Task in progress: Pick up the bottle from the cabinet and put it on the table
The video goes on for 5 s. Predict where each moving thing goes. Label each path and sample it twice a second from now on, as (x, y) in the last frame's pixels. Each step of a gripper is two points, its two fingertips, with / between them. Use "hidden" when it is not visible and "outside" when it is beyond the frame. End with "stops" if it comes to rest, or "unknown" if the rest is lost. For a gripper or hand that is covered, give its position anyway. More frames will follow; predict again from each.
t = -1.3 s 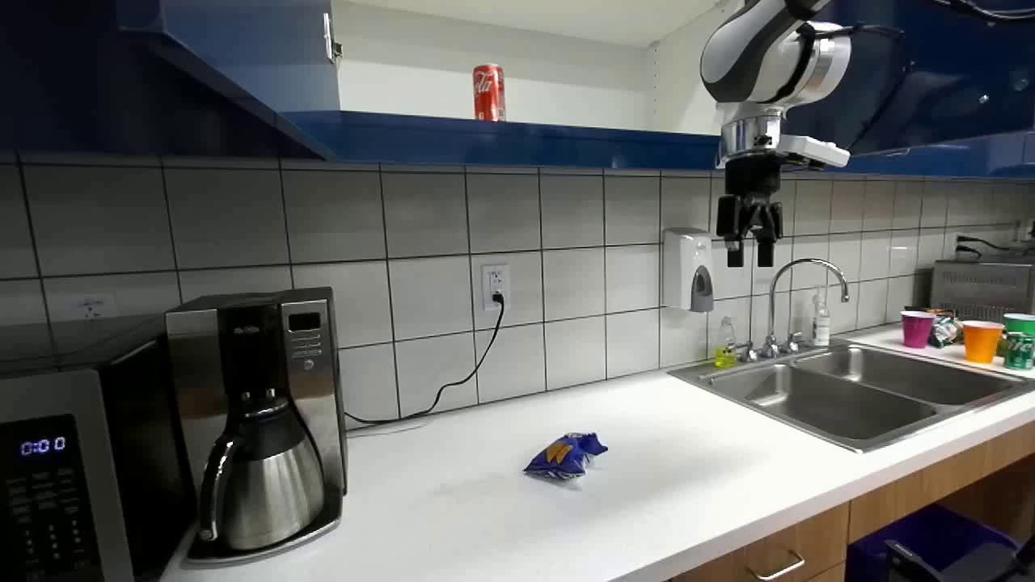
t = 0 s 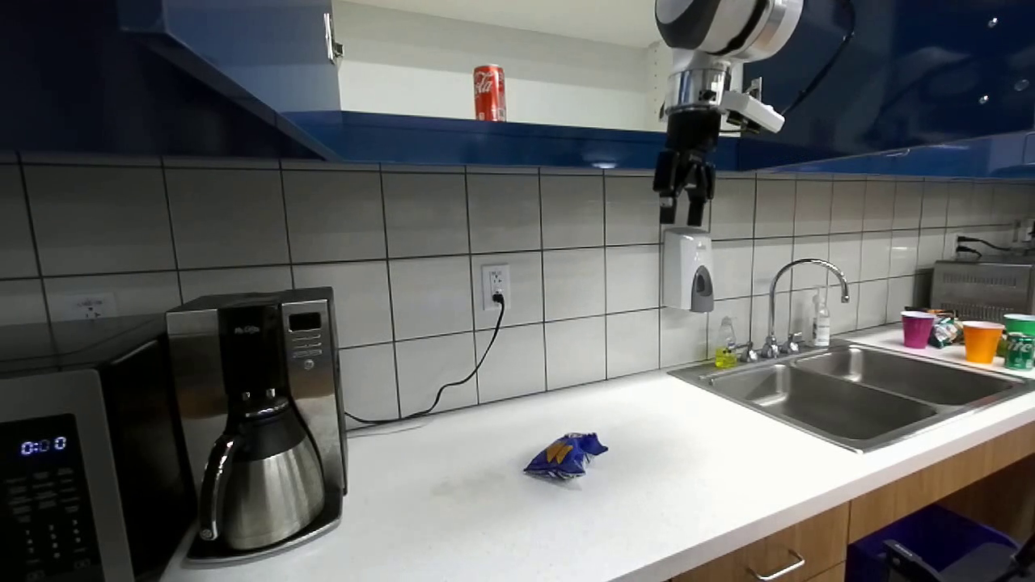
gripper: (694, 227)/(671, 226) (655, 173)/(632, 167) (631, 132)/(607, 125) (609, 100)/(585, 92) (581, 85)/(556, 76) (556, 91)/(528, 82) (535, 103)/(506, 94) (521, 104)/(490, 96) (517, 103)/(485, 97) (510, 106)/(478, 101) (507, 111)/(475, 106)

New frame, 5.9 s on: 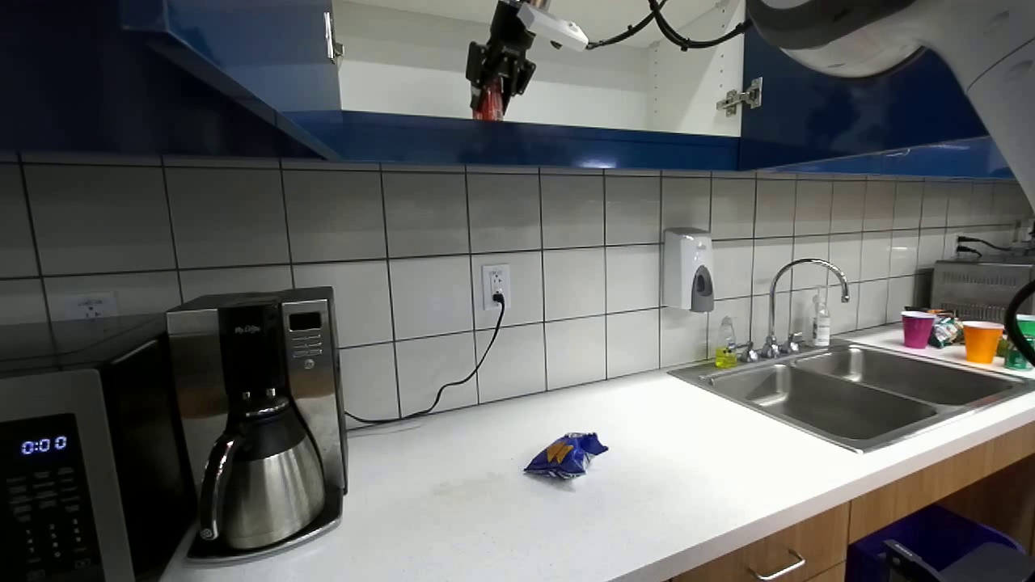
red Coca-Cola can: (488, 95) (499, 90) (510, 83) (524, 70) (539, 57) (572, 69) (613, 110) (654, 152) (665, 199) (670, 265) (666, 324)
gripper: (499, 114)/(477, 111) (508, 112)/(486, 109) (521, 96)/(500, 93) (532, 80)/(510, 77) (550, 67)/(528, 62) (582, 77)/(560, 71) (634, 119)/(614, 115) (666, 161)/(647, 158) (676, 204)/(657, 203) (683, 277)/(664, 279) (677, 342)/(659, 346)

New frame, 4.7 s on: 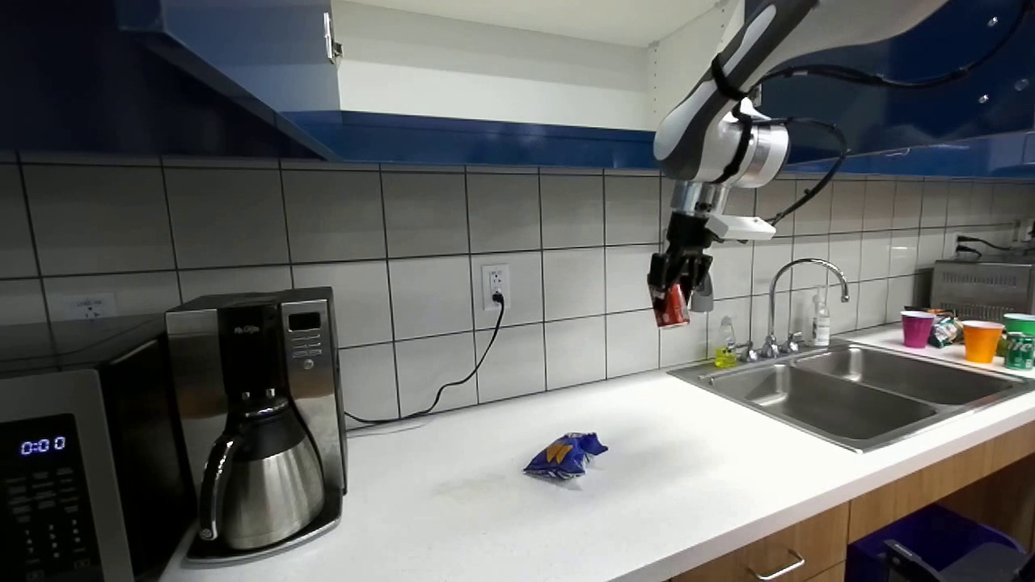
red Coca-Cola can: (670, 299) (663, 346) (657, 392) (652, 424) stops
gripper: (680, 308)/(662, 311) (672, 373)/(655, 379) (668, 424)/(651, 432) (660, 428)/(644, 438) (656, 432)/(641, 442) (657, 430)/(639, 442) (665, 419)/(641, 433) (670, 409)/(647, 422) (671, 400)/(647, 411) (675, 382)/(650, 392) (682, 361)/(658, 371)

